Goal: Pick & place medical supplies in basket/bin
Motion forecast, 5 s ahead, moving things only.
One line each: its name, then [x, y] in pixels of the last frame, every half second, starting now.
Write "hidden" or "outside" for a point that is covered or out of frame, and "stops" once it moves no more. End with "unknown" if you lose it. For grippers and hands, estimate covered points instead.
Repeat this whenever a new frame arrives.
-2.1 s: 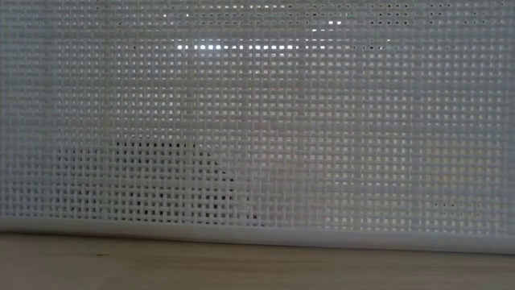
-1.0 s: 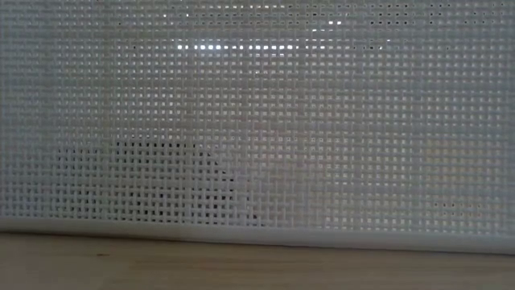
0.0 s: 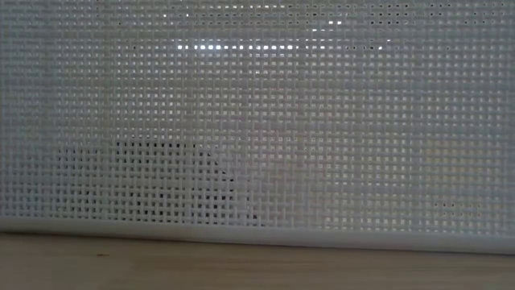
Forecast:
dark medical supply package: hidden hidden hidden hidden hidden [175, 85] [175, 101] [175, 116] [175, 120] stops

